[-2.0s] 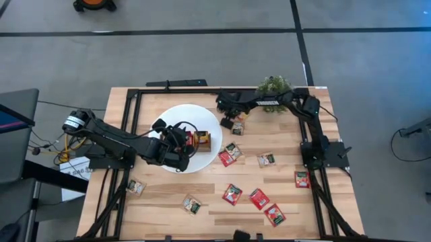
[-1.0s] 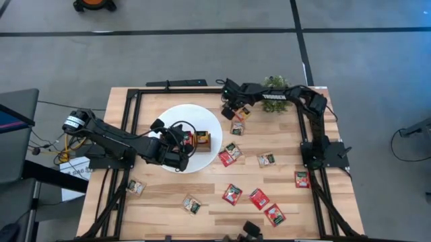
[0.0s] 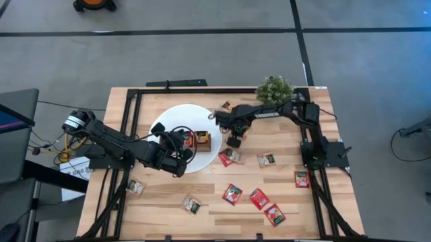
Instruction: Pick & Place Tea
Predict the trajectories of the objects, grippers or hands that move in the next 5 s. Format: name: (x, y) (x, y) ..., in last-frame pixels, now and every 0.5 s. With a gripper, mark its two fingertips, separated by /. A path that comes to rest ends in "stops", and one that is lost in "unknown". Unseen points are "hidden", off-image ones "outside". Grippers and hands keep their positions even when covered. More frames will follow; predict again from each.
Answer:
yellow tea packet: (240, 131) (243, 145) (245, 146) (245, 148) (242, 151) (242, 157) (242, 160) (243, 160) (243, 160) (244, 158) (246, 158)
grey tea packet: (235, 136) (231, 152) (232, 154) (232, 154) (228, 158) (228, 164) (228, 167) (228, 166) hidden hidden hidden
grey tea packet: (232, 155) (235, 162) (235, 163) (235, 163) (234, 166) (234, 173) stops
robot's left gripper: (183, 129)/(183, 129) (183, 131)/(183, 131) (184, 134)/(184, 134) (185, 136)/(185, 136) (185, 136)/(185, 136) (193, 139)/(194, 140) (227, 161)/(229, 168) (236, 164)/(236, 164) (236, 162)/(236, 162) (230, 155)/(230, 155) (238, 153)/(240, 159)
robot's right gripper: (238, 133)/(238, 133) (240, 151)/(240, 151) (249, 143)/(250, 140) (247, 145)/(251, 140) (248, 150)/(248, 148) (243, 153)/(243, 153) (247, 156)/(247, 156) (247, 155)/(249, 151) (244, 161)/(247, 157) (250, 159)/(250, 159) (247, 158)/(247, 158)

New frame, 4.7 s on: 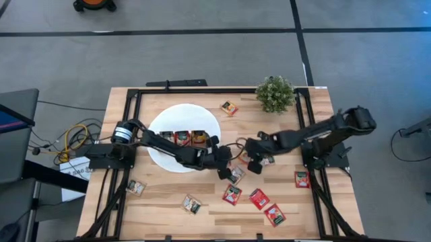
yellow tea packet: (245, 157) (246, 159) (246, 160) (244, 159) (240, 156) (222, 144) (204, 137) (200, 137) stops
robot's left gripper: (230, 153)/(230, 153) (241, 155)/(244, 163) (244, 151)/(246, 158) (244, 149)/(246, 156) (245, 154)/(245, 154) (226, 144)/(226, 144) (200, 139)/(200, 139) (200, 134)/(201, 138) (200, 135)/(201, 138) (200, 140)/(200, 140) (201, 132)/(201, 132)
robot's right gripper: (249, 155)/(249, 155) (248, 158)/(248, 158) (251, 158)/(251, 158) (247, 157)/(247, 157) (245, 158)/(246, 157) (252, 163)/(254, 154) (250, 165)/(252, 157) (244, 165)/(246, 158) stops

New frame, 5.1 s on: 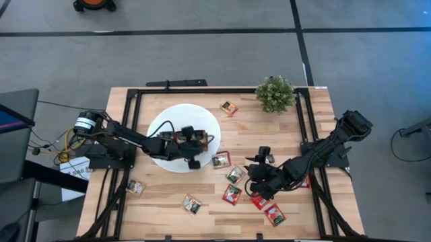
yellow tea packet: (199, 138) (196, 130) (197, 132) (197, 132) (196, 131) (196, 130) (196, 130) (193, 133) stops
yellow tea packet: (229, 108) (229, 108) (229, 108) (229, 108) (229, 108) (229, 108) (229, 108) (229, 108) hidden hidden (223, 132)
grey tea packet: (220, 161) (217, 152) stops
robot's left gripper: (205, 144)/(205, 144) (203, 140)/(203, 140) (201, 136)/(202, 136) (200, 136)/(200, 137) (197, 129)/(197, 129) (194, 136)/(194, 136) (163, 155)/(163, 155) (157, 149)/(157, 149) (173, 147)/(173, 147) (189, 152)/(189, 152) (189, 153)/(189, 153)
robot's right gripper: (244, 165)/(246, 159) (244, 165)/(246, 159) (244, 165)/(245, 159) (244, 165)/(245, 159) (244, 165)/(245, 159) (237, 165)/(238, 159) (211, 139)/(211, 139) (205, 145)/(205, 145) (223, 116)/(223, 116) (230, 111)/(230, 111) (229, 136)/(229, 136)

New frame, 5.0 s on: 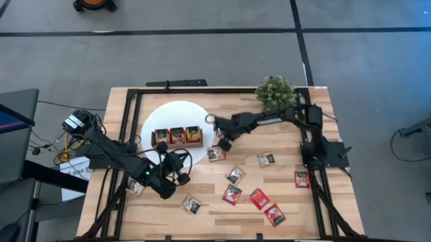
yellow tea packet: (222, 132) (228, 138) (227, 138) (229, 139) (232, 141) (234, 144) (233, 145) (232, 145) (230, 144) (217, 148) (196, 157)
robot's left gripper: (189, 153)/(189, 153) (201, 162)/(201, 162) (213, 161)/(213, 161) (214, 163)/(214, 163) (214, 157)/(214, 157) (222, 143)/(225, 149) (227, 145)/(229, 150) (228, 146)/(229, 147) (229, 146)/(229, 146) (214, 140)/(214, 140) (203, 158)/(203, 158)
robot's right gripper: (229, 135)/(229, 135) (235, 140)/(235, 140) (230, 141)/(234, 134) (233, 148)/(234, 145) (235, 146)/(236, 145) (237, 146)/(237, 145) (235, 147)/(236, 146) (234, 147)/(235, 146) (233, 149)/(234, 147) (233, 157)/(237, 147) (218, 163)/(219, 154)

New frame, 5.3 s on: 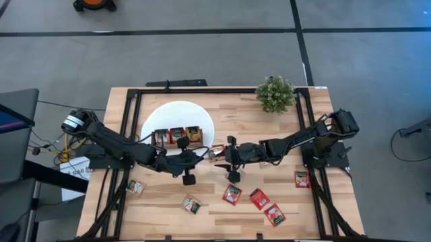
yellow tea packet: (191, 160) (188, 158) (187, 152) (193, 134) stops
robot's left gripper: (204, 158)/(204, 158) (204, 158)/(204, 158) (193, 147)/(193, 147) (186, 137)/(186, 137) (190, 137)/(190, 137) (190, 133)/(190, 135) (191, 125)/(193, 129) (204, 155)/(205, 157) (218, 168)/(218, 170) (222, 174)/(222, 176) (230, 180)/(231, 182)
robot's right gripper: (215, 165)/(214, 157) (215, 163)/(215, 162) (219, 161)/(220, 157) (221, 170)/(222, 163) (222, 169)/(222, 163) (222, 170)/(222, 164) (225, 168)/(225, 162) (245, 167)/(246, 161) (259, 177)/(259, 171) (242, 175)/(243, 168) (236, 179)/(238, 173)

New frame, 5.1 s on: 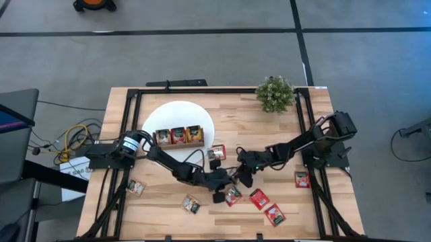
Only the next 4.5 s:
grey tea packet: (235, 175) (233, 176) (230, 161) (230, 157) (229, 158) (229, 159) (214, 156) hidden hidden hidden
robot's left gripper: (230, 177)/(231, 179) (222, 172)/(223, 174) (210, 156)/(213, 161) (221, 158)/(225, 164) (222, 154)/(225, 158) (225, 156)/(225, 156) (206, 158)/(206, 158) (161, 143)/(161, 143) (146, 135)/(146, 135) (152, 139)/(152, 139)
robot's right gripper: (236, 181)/(237, 176) (239, 177)/(239, 176) (234, 160)/(234, 160) (235, 157)/(235, 157) (234, 157)/(234, 157) (233, 158)/(233, 158) (232, 163)/(234, 157) stops

